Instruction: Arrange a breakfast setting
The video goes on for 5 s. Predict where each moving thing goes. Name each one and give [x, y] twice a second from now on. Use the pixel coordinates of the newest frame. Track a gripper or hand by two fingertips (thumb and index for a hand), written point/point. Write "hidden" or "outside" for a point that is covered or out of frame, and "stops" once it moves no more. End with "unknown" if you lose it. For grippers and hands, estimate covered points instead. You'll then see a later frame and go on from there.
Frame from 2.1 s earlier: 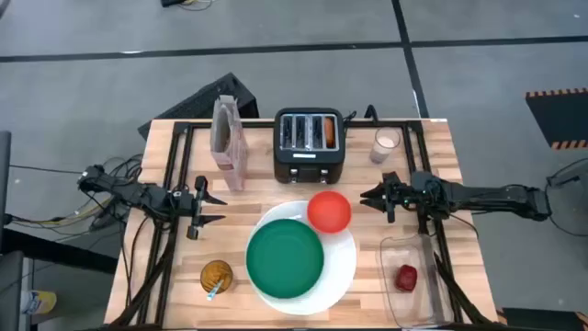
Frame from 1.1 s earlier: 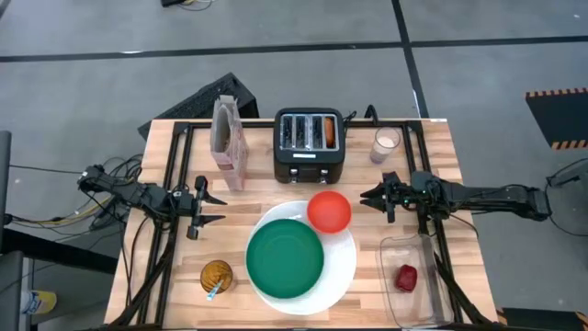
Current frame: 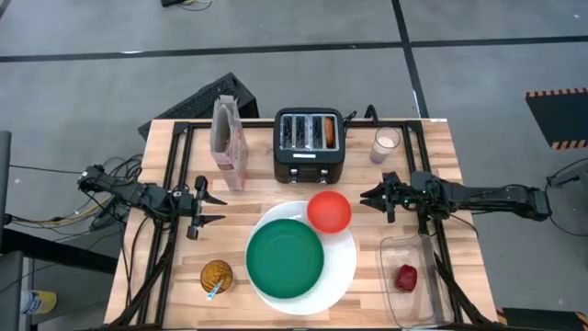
robot's right gripper: [360, 201]/[360, 196] [360, 201]/[360, 196] [360, 204]/[360, 198] [366, 213]/[363, 207] [375, 210]/[369, 204] [376, 209]/[368, 202] [383, 216]/[368, 203] [398, 224]/[375, 207] [412, 233]/[389, 214] [430, 245]/[405, 228] [437, 251]/[410, 235]

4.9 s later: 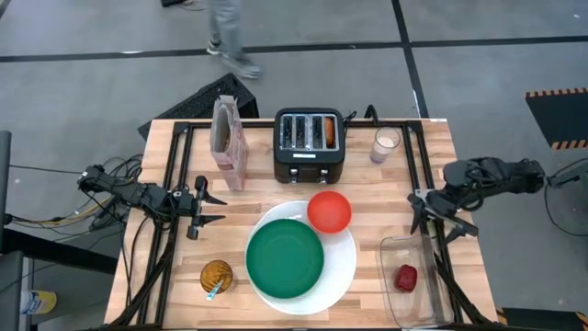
red apple: [406, 279] [406, 279] [406, 279] [406, 279] [406, 278] [404, 276] [405, 276] [403, 273] [380, 256] [342, 244] [306, 231]
hand on the left: outside outside [310, 25]/[302, 28] [367, 40]/[361, 44] [408, 59]/[402, 63] [431, 43]/[424, 45] [444, 33]/[437, 33] outside outside outside outside
hand on the right: outside outside outside outside outside [551, 14]/[559, 21] [541, 16]/[551, 23] [549, 1]/[559, 6] outside outside outside
robot's right gripper: [438, 251]/[411, 235] [428, 259]/[402, 243] [422, 270]/[401, 251] [419, 280]/[400, 260] [416, 288]/[397, 269] [413, 288]/[395, 269] [412, 286]/[397, 269] [414, 283]/[399, 265] [386, 267]/[375, 246] [345, 256]/[338, 233] [307, 243]/[306, 223]

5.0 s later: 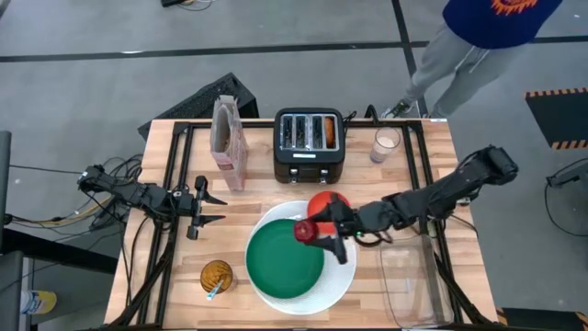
red apple: [306, 231] [296, 237] [297, 245] [302, 254] [308, 254] [308, 251] [307, 251] [302, 256] [300, 269] [294, 278] [296, 277]
robot's right gripper: [307, 243]/[306, 223] [293, 247]/[298, 232] [294, 256]/[300, 243] [299, 263]/[306, 251] [303, 262]/[311, 250] [303, 259]/[312, 247] [302, 260]/[312, 247] [298, 265]/[307, 253] [297, 267]/[308, 253] [297, 267]/[306, 252] [303, 236]/[311, 221]

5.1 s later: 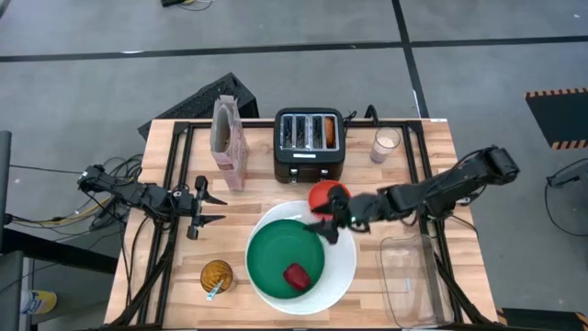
robot's right gripper: [305, 226]/[312, 211] [307, 159]/[320, 148] [318, 127]/[334, 120] [317, 120]/[335, 113] [318, 128]/[336, 121] [320, 130]/[336, 124] [322, 128]/[337, 123] [323, 128]/[335, 125] [325, 128]/[332, 127] [327, 128]/[332, 127] [329, 119]/[334, 118]

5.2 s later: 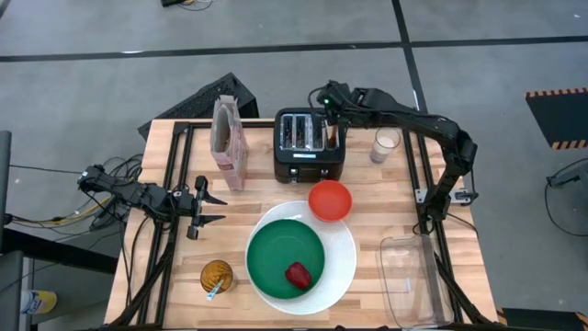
bagel half: [334, 130] [323, 116] [313, 123] [321, 139] [362, 146] [387, 155] [366, 180] [342, 205] [319, 222] [302, 231] [289, 239]
robot's right gripper: [329, 116]/[334, 115] [327, 107]/[331, 105] [317, 113]/[320, 112] [325, 127]/[327, 125] [367, 137]/[367, 133] [392, 144]/[392, 140] [373, 169]/[373, 165] [345, 196]/[345, 192] [319, 215]/[319, 212] [300, 218]/[300, 215] [286, 229]/[286, 225]

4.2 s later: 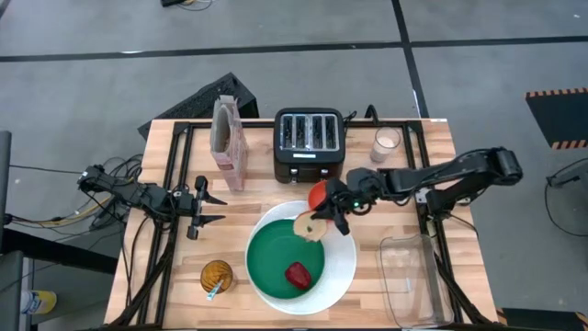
bagel half: [311, 226] [297, 234] [283, 242] [282, 246] [281, 245] [280, 246] [282, 240] stops
robot's right gripper: [312, 217]/[311, 213] [293, 221]/[293, 217] [283, 233]/[283, 229] [281, 239]/[281, 235] [280, 238]/[280, 234] [279, 238]/[279, 234] [279, 236]/[278, 228] [281, 232]/[279, 223] [304, 213]/[302, 204] [332, 201]/[329, 192] [352, 197]/[350, 188]

